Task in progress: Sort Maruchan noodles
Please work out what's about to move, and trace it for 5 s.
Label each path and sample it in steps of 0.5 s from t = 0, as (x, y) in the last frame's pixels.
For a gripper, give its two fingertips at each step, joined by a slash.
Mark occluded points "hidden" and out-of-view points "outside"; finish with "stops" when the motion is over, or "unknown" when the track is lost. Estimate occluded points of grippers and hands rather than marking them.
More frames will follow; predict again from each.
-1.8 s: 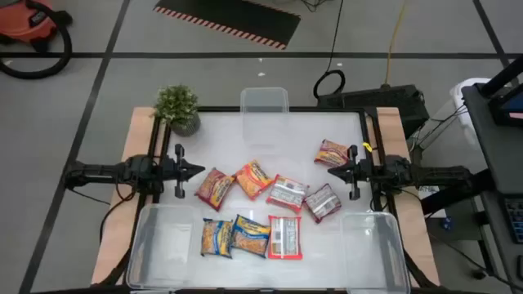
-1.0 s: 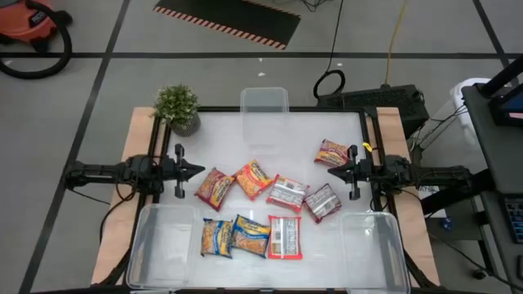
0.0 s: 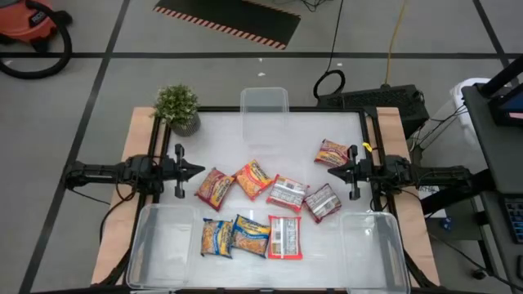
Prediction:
robot's right gripper: (328, 172)/(328, 172) (328, 172)/(328, 172) (328, 172)/(328, 172) (328, 172)/(328, 172) (328, 172)/(328, 172) (328, 172)/(328, 172) (332, 167)/(332, 167) (333, 151)/(333, 151) (323, 137)/(323, 137) (327, 150)/(327, 149) (340, 166)/(343, 162)

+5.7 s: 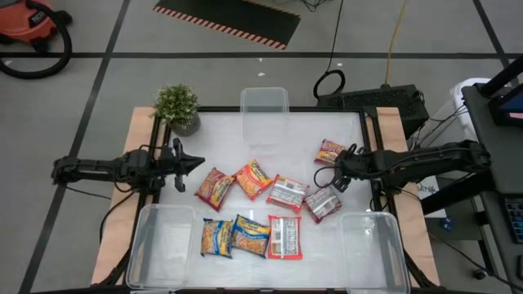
maroon noodle packet: (333, 154) (333, 154) (330, 157) (327, 160) (320, 155) (310, 144) (290, 163) (279, 176) (279, 183) stops
robot's left gripper: (206, 160)/(206, 160) (212, 160)/(212, 160) (215, 158)/(215, 158) (214, 156)/(214, 156) (212, 148)/(212, 148) (212, 146)/(212, 146) (231, 151)/(233, 156) (253, 167)/(254, 179) (262, 177)/(262, 190) (266, 177)/(264, 191) (276, 184)/(273, 198)
robot's right gripper: (338, 172)/(345, 164) (339, 170)/(345, 164) (336, 167)/(337, 166) (328, 159)/(328, 159) (325, 137)/(325, 137) (316, 131)/(316, 131) (296, 152)/(296, 152) (280, 170)/(280, 170) (281, 173)/(281, 173) stops

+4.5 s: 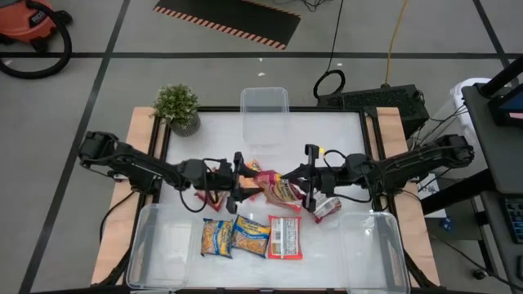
maroon noodle packet: (277, 187) (276, 186) (276, 184) (267, 183) (243, 188) (209, 217) (181, 246) (173, 245) (165, 244) stops
robot's left gripper: (266, 177)/(264, 191) (276, 184)/(273, 198) (278, 186)/(277, 195) (275, 185)/(274, 195) (246, 190)/(245, 201) (211, 220)/(208, 228) (178, 254)/(174, 261) (160, 249)/(156, 257) (157, 244)/(153, 253) (160, 239)/(159, 248) (158, 235)/(158, 248)
robot's right gripper: (281, 176)/(281, 176) (281, 176)/(281, 176) (279, 171)/(279, 171) (287, 164)/(288, 158) (307, 156)/(308, 148) stops

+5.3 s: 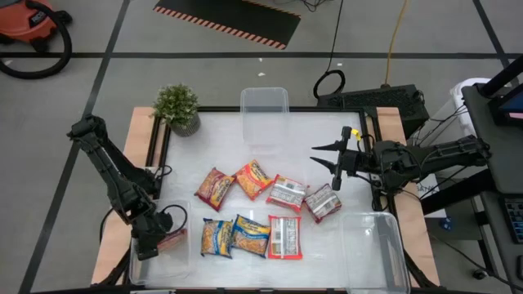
maroon noodle packet: (168, 241) (170, 251) (172, 259) stops
red noodle packet: (288, 193) (288, 193) (288, 193) (288, 193) (288, 193) (288, 193) (287, 193) (286, 193) (286, 190) (286, 183) (283, 176)
robot's left gripper: (143, 242)/(145, 254) (156, 239)/(161, 250) (159, 242)/(165, 254) (155, 239)/(160, 249) (178, 217)/(179, 228) (209, 170)/(213, 184) (225, 162)/(230, 175) (228, 160)/(234, 173) (228, 160)/(234, 173) (233, 161)/(239, 174) (237, 158)/(243, 171)
robot's right gripper: (310, 157)/(312, 149) (310, 158)/(312, 150) (310, 158)/(312, 150) (293, 172)/(293, 164) (293, 190)/(292, 184) (307, 193)/(306, 186) (308, 190)/(307, 180) (304, 190)/(304, 184) (299, 184)/(298, 184) (292, 169)/(292, 169) (289, 159)/(289, 159)

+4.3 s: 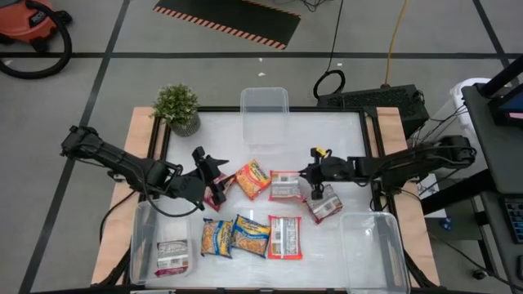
red noodle packet: (287, 185) (284, 178) (281, 171) (281, 170) (281, 170) (282, 170) (281, 169) (283, 167) (285, 165) (284, 167) (283, 170)
robot's left gripper: (230, 161)/(236, 174) (235, 159)/(241, 173) (247, 163)/(252, 177) (264, 160)/(269, 176) (275, 165)/(279, 182) (279, 164)/(282, 181) (280, 165)/(282, 173) (278, 165)/(280, 173) (278, 162)/(279, 170) (278, 164)/(280, 172) (278, 168)/(279, 175)
robot's right gripper: (295, 174)/(295, 173) (291, 163)/(291, 163) (286, 159)/(286, 159) (285, 166)/(285, 166) (285, 167)/(285, 167) (286, 158)/(286, 158) (286, 158)/(286, 158) (288, 157)/(289, 152) (305, 163)/(306, 152) (291, 175)/(291, 161) (284, 178)/(284, 166)

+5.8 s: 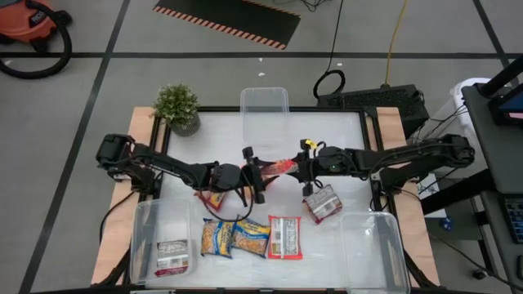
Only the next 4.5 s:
red noodle packet: (279, 168) (277, 146) (256, 105) (262, 107) (265, 109) (267, 114) (264, 118) (264, 121) stops
robot's left gripper: (276, 164)/(279, 176) (252, 159)/(259, 175) (244, 168)/(249, 184) (240, 170)/(245, 185) (240, 168)/(245, 183) (240, 168)/(245, 183) (240, 168)/(245, 183) (240, 168)/(245, 183) (241, 166)/(247, 181) (244, 163)/(249, 178)
robot's right gripper: (282, 170)/(282, 162) (280, 151)/(281, 143) (257, 110)/(260, 104) (263, 108)/(264, 103) (265, 112)/(267, 103) (268, 116)/(268, 106) (268, 117)/(271, 106) (277, 177)/(276, 165) (278, 192)/(278, 182) (272, 191)/(272, 181)

